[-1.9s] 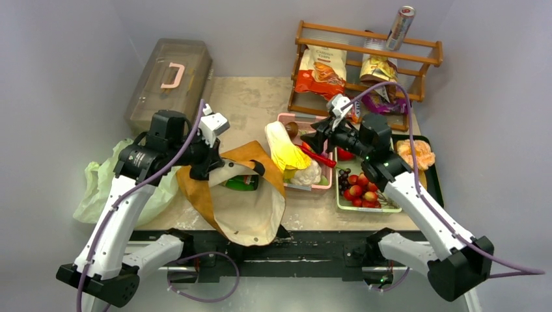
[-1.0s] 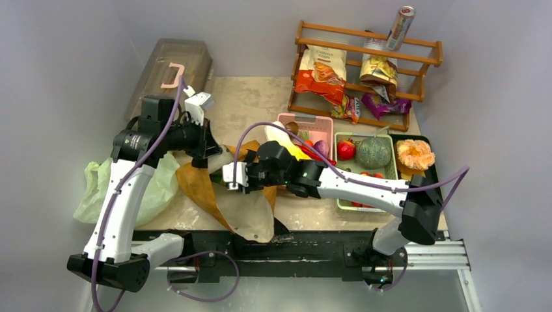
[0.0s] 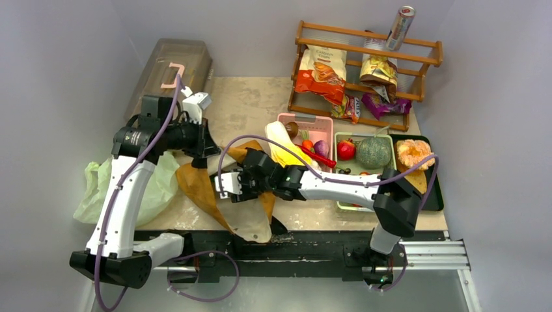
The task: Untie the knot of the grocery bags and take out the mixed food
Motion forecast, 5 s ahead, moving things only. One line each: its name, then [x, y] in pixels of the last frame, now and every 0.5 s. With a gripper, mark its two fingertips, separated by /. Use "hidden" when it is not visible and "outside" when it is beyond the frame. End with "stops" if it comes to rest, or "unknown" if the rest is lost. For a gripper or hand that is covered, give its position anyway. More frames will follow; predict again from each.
tan canvas tote bag: [229, 190] [225, 186] stops
robot's left gripper: [220, 151]/[220, 151] [210, 156]/[210, 156] [211, 155]/[211, 155] [209, 153]/[209, 153] [208, 148]/[208, 148] [208, 147]/[208, 147] [209, 150]/[209, 150] [207, 146]/[207, 146] [210, 149]/[210, 149] [208, 151]/[210, 152] [206, 159]/[209, 161]
robot's right gripper: [237, 191]/[236, 180] [239, 191]/[238, 178] [235, 187]/[235, 171] [229, 182]/[228, 165] [235, 186]/[233, 171] [234, 185]/[234, 170] [234, 184]/[236, 170] [234, 185]/[236, 171] [250, 200]/[251, 195] [245, 208]/[251, 190] [229, 204]/[239, 188]

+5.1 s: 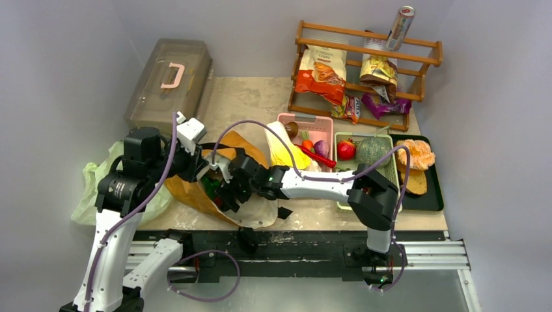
green glass bottle: [213, 190] [212, 191] [216, 191] [219, 193] [220, 195] [221, 197] [233, 201] [244, 206] [238, 203] stops
robot's left gripper: [205, 160]/[208, 162] [203, 165]/[206, 166] [202, 166]/[205, 167] [203, 166]/[205, 168] [203, 166]/[205, 168] [203, 166]/[205, 168] [203, 166]/[206, 168] [205, 167]/[210, 171] [211, 172]/[211, 172] stops
robot's right gripper: [224, 204]/[236, 187] [215, 206]/[227, 191] [217, 205]/[226, 193] [241, 214]/[249, 202] [241, 219]/[250, 203] [240, 218]/[248, 203] [252, 213]/[259, 197] [263, 221]/[268, 205] [247, 213]/[254, 194] [237, 205]/[241, 196] [232, 203]/[235, 196]

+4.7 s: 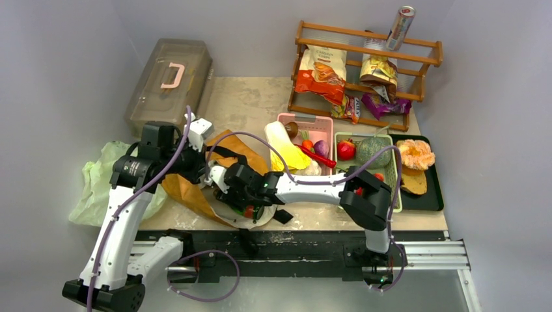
green glass bottle: [236, 206] [242, 207] [247, 208] [247, 208] [247, 208] [256, 209] [262, 210] [262, 208] [248, 205] [231, 205] [230, 205]
robot's right gripper: [230, 204]/[234, 195] [240, 207]/[242, 200] [233, 208]/[237, 195] [231, 211]/[236, 197] [228, 209]/[232, 195] [231, 204]/[232, 202] [235, 204]/[236, 202] [236, 195]/[237, 192] [232, 179]/[232, 179] [228, 187]/[229, 185] [223, 199]/[226, 190]

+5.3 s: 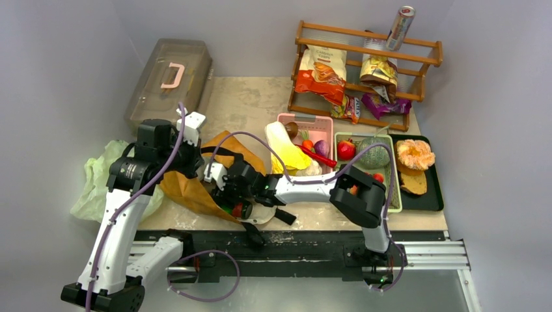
green glass bottle: [230, 205] [231, 202] [232, 202] [236, 202] [252, 206] [257, 205] [255, 203] [253, 200] [252, 200] [257, 202] [252, 201]
robot's right gripper: [218, 200]/[221, 191] [233, 202]/[235, 195] [228, 207]/[233, 191] [230, 207]/[235, 193] [254, 213]/[258, 198] [255, 211]/[260, 197] [242, 208]/[249, 190] [230, 204]/[234, 192] [231, 203]/[234, 195] [235, 204]/[237, 195] [235, 197]/[238, 188]

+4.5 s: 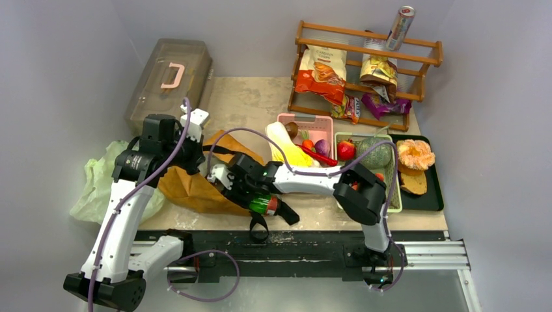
green glass bottle: [258, 203] [252, 201] [245, 199] [239, 197] [236, 197] [236, 196] [236, 197] [236, 197] [237, 197] [237, 198] [244, 176]
robot's right gripper: [235, 204]/[237, 195] [235, 196]/[238, 188] [233, 190]/[236, 182] [228, 186]/[230, 181] [225, 197]/[231, 173] [228, 196]/[232, 169] [231, 201]/[232, 180] [227, 197]/[228, 181] [224, 190]/[224, 184] [223, 188]/[224, 182] [224, 181]/[225, 175]

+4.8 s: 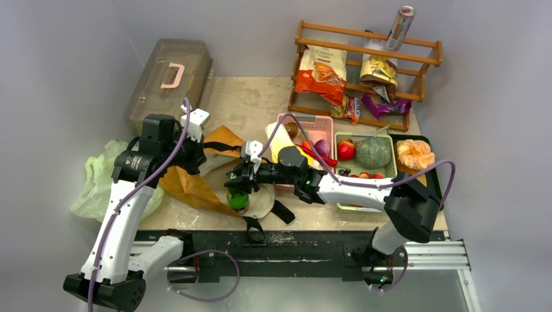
green glass bottle: [237, 195] [253, 154] [268, 114] [287, 70] [319, 37] [326, 25] [344, 23] [349, 23] stops
robot's left gripper: [206, 158]/[206, 158] [207, 157]/[207, 157] [210, 154]/[210, 154] [211, 151]/[211, 151] stops
robot's right gripper: [224, 183]/[225, 177] [227, 156]/[228, 150] [253, 87]/[257, 83] [285, 40]/[290, 37] [319, 1]/outside outside outside outside outside outside outside

